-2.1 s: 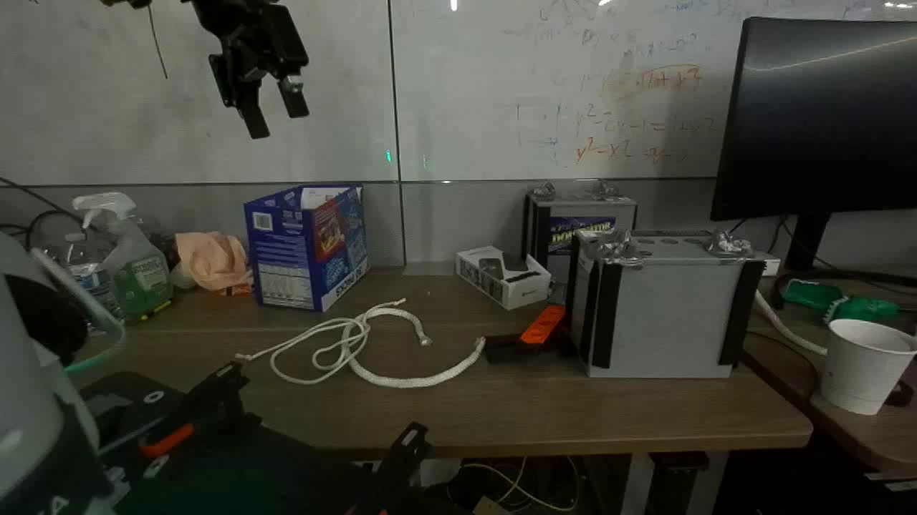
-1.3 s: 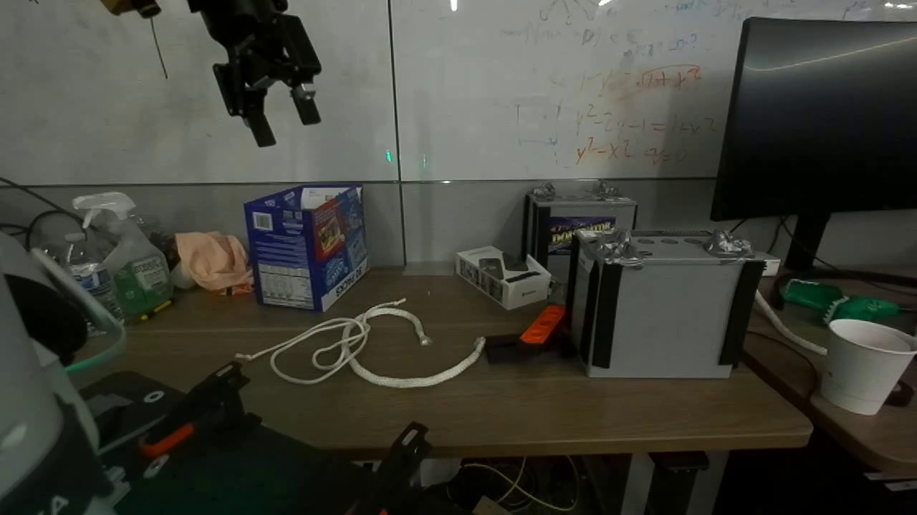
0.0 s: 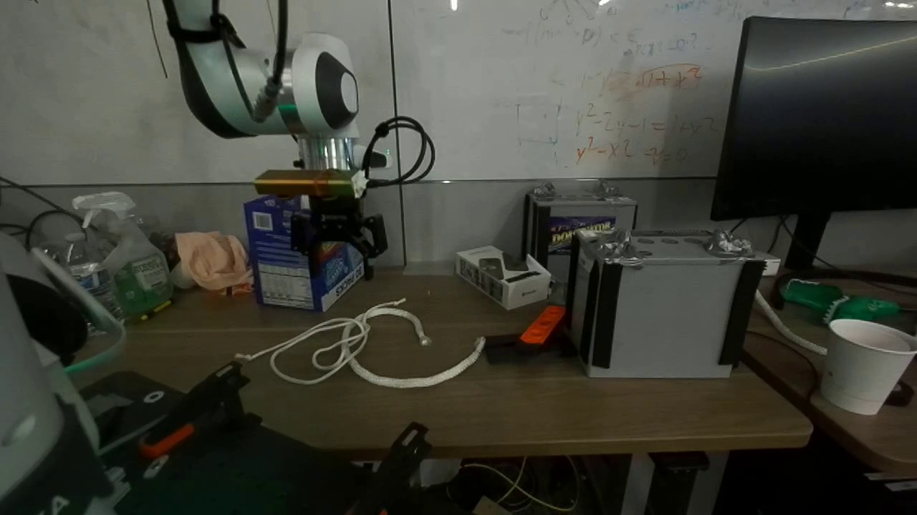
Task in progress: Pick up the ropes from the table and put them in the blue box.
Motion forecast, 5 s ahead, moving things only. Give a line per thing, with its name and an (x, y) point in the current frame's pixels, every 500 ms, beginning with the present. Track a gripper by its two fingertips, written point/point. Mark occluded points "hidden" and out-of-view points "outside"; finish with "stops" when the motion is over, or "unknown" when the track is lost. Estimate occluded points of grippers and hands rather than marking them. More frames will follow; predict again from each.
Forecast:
thick white rope: (407, 349) (407, 349) (407, 349) (407, 349) (407, 349) (407, 349) (407, 349) (408, 349) (410, 350) (411, 349) (387, 323)
thin white rope: (321, 345) (321, 345) (321, 345) (321, 345) (321, 345) (321, 345) (321, 345) (322, 344) (325, 344) (328, 341) (325, 310)
gripper: (367, 278)/(318, 277) (370, 307)/(323, 305) (375, 334)/(330, 332) (376, 343)/(331, 340) (379, 341)/(335, 338) (379, 342)/(336, 339) (380, 341)/(336, 339) (381, 342)/(338, 339) (370, 341)/(351, 340) (362, 342)/(358, 341) (349, 297)/(344, 296)

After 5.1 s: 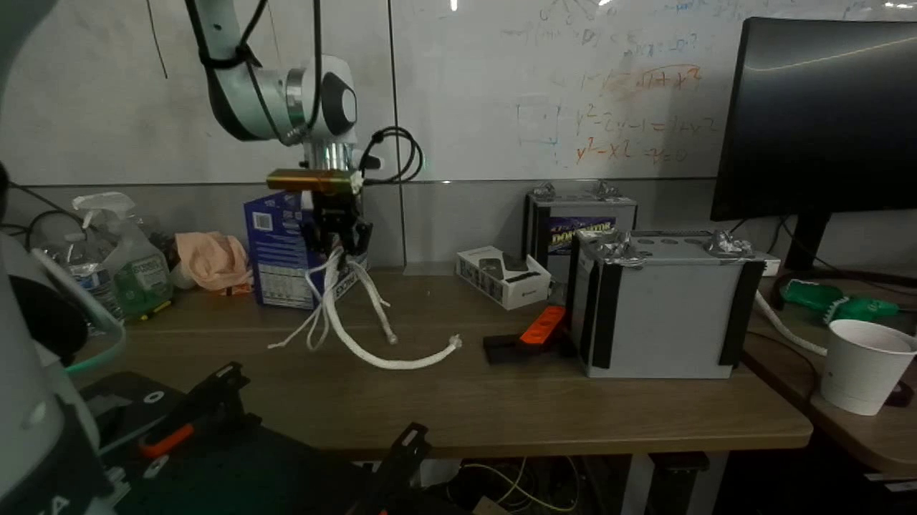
thick white rope: (381, 316) (319, 223) (268, 136) (263, 93) (289, 104) (305, 126) (311, 132) hidden hidden hidden hidden
thin white rope: (324, 302) (288, 201) (252, 106) (247, 63) (276, 80) (295, 104) (312, 160) (329, 227) (337, 230) stops
gripper: (342, 272)/(337, 272) (310, 172)/(305, 172) (261, 55)/(256, 56) (257, 14)/(253, 16) (284, 39)/(280, 40) (307, 68)/(303, 69) (313, 72)/(301, 76) (312, 60)/(280, 71) (308, 30)/(272, 46) (334, 105)/(309, 108) (367, 161)/(354, 156)

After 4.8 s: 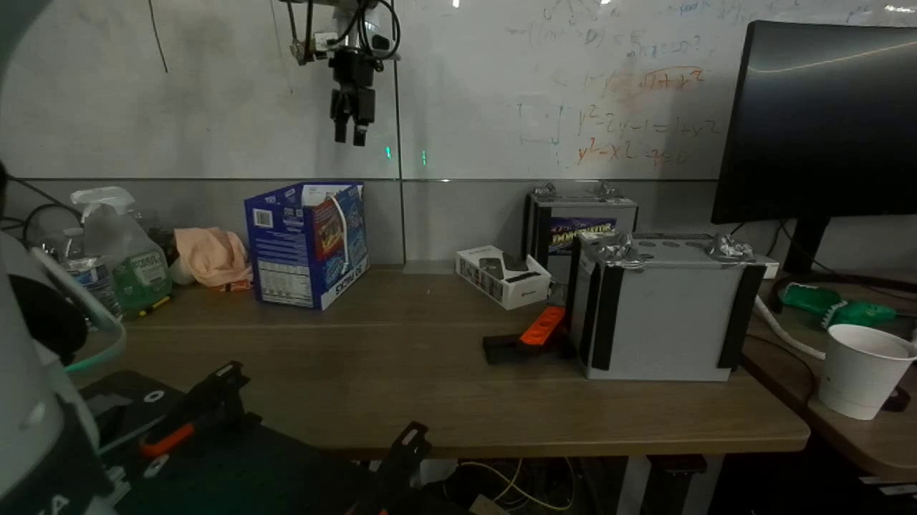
thin white rope: (337, 230) (337, 230) (337, 230) (335, 230) (332, 229) (331, 229) (332, 228) (329, 222) (304, 203) (280, 184) (273, 180)
gripper: (359, 146)/(341, 143) (363, 183)/(360, 174) (346, 222)/(356, 210) (328, 233)/(343, 220) (323, 233)/(341, 220) (327, 236)/(339, 226) (332, 236)/(334, 234) (330, 222)/(331, 220) (303, 182)/(304, 181) (276, 162)/(276, 161) (267, 155)/(267, 154)

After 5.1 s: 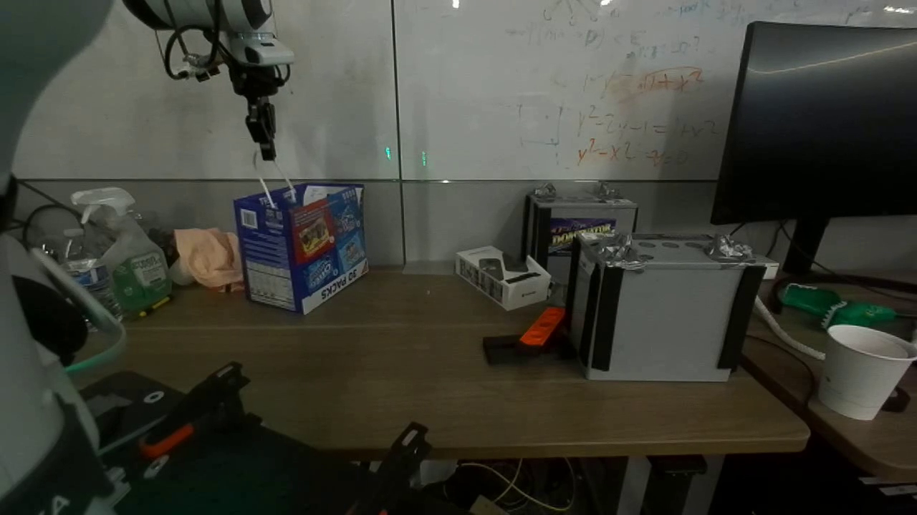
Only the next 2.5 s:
gripper: (270, 160)/(271, 157) (280, 174)/(278, 168) (267, 140)/(247, 145) (244, 85)/(198, 110) (265, 61)/(199, 81) (259, 51)/(180, 64)

